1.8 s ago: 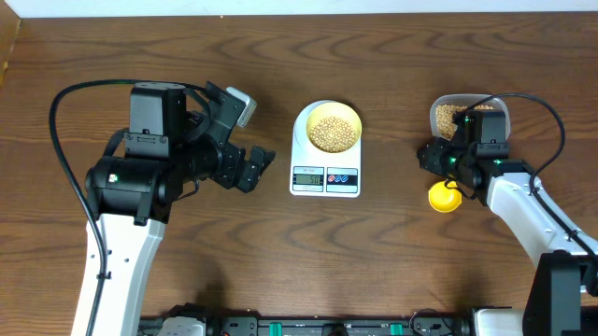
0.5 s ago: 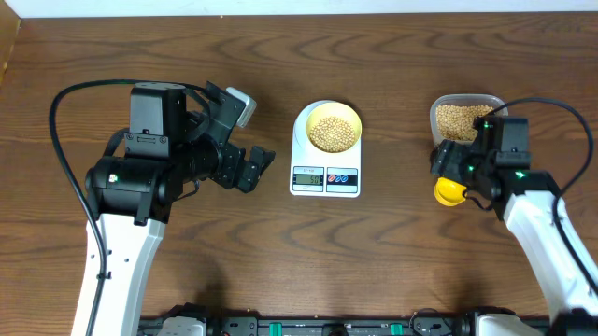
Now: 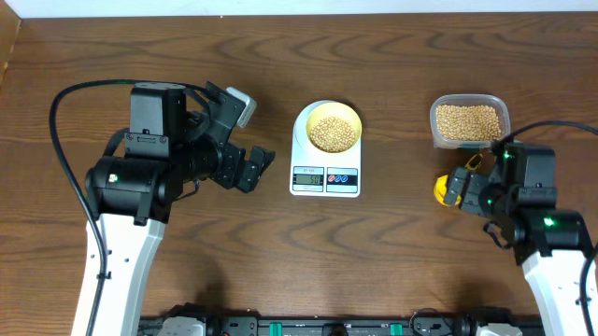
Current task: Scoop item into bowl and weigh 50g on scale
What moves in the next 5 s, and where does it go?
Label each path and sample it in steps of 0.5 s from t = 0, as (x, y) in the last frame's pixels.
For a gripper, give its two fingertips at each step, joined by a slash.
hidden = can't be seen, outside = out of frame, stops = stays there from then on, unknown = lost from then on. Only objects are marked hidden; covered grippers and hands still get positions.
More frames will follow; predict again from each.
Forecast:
robot's right gripper: (451, 179)/(499, 192) (466, 189)/(519, 201) stops

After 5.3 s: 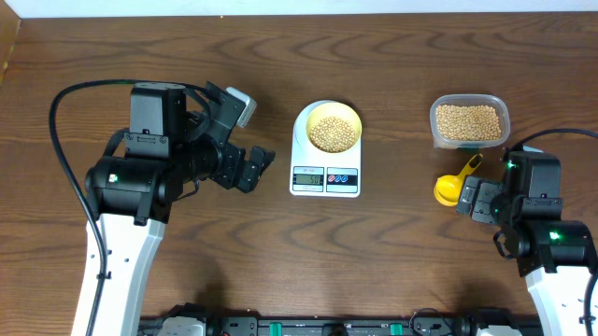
robot's left gripper: (231, 128)/(272, 155) (231, 128)/(272, 155) (231, 128)/(272, 155) (231, 128)/(272, 155) (231, 128)/(272, 155) (231, 128)/(272, 155) (231, 128)/(272, 155) (231, 128)/(272, 155) (231, 132)/(272, 158) (226, 148)/(268, 173) (209, 186)/(257, 203)

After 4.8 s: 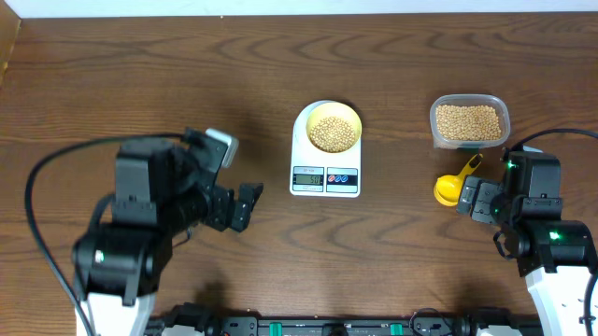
robot's left gripper: (214, 167)/(260, 188) (203, 199)/(251, 214) (207, 193)/(254, 208) (205, 182)/(252, 197) (199, 175)/(247, 189) (181, 178)/(229, 181) (183, 190)/(228, 187) (175, 191)/(221, 186) (167, 192)/(214, 186) (165, 191)/(213, 186) (162, 192)/(210, 186)

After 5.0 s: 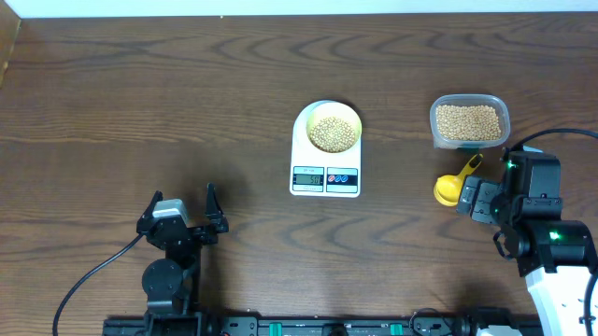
robot's right gripper: (468, 186)/(522, 199) (468, 186)/(522, 199) (468, 186)/(522, 199) (468, 186)/(522, 199) (468, 186)/(522, 199) (468, 186)/(522, 199) (468, 186)/(522, 199) (473, 184)/(527, 198) (492, 186)/(551, 203) (482, 164)/(534, 177) (473, 175)/(524, 184)

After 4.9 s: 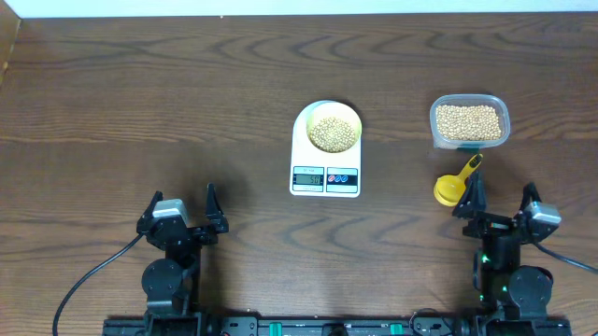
robot's right gripper: (475, 174)/(526, 184) (456, 185)/(509, 188) (462, 185)/(515, 189) stops

